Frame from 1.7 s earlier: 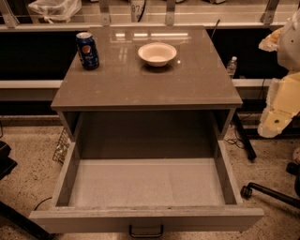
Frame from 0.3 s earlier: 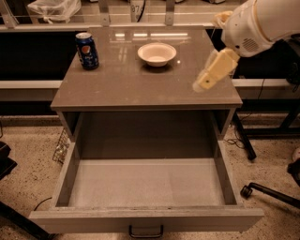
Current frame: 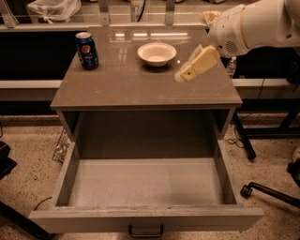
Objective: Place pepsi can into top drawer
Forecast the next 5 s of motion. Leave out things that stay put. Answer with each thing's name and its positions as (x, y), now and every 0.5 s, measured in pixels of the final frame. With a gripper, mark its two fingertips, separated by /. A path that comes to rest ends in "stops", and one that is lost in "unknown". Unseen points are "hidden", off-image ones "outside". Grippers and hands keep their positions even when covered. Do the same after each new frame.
robot gripper: (180, 80)/(179, 75) (169, 75)/(167, 70) (151, 71)/(149, 67) (130, 67)/(127, 63) (108, 64)/(106, 60) (89, 61)/(89, 57) (78, 56)/(79, 52) (71, 52)/(74, 47) (68, 49)/(74, 43) (71, 44)/(79, 37) (72, 42)/(80, 36)

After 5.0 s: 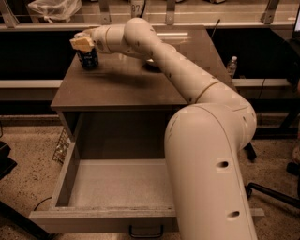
blue pepsi can: (86, 51) (90, 36) (101, 20) (118, 23) (138, 65) (166, 101) (188, 120) (177, 124) (165, 137) (153, 149) (138, 155)
robot gripper: (72, 42)/(80, 36) (73, 27)/(85, 17) (84, 11)/(99, 5) (100, 13)/(120, 10) (120, 52)/(143, 41) (149, 88)/(173, 77) (172, 108)/(197, 97) (162, 114)/(183, 102) (151, 131)/(168, 117) (141, 144)/(155, 129) (127, 150)/(139, 135)

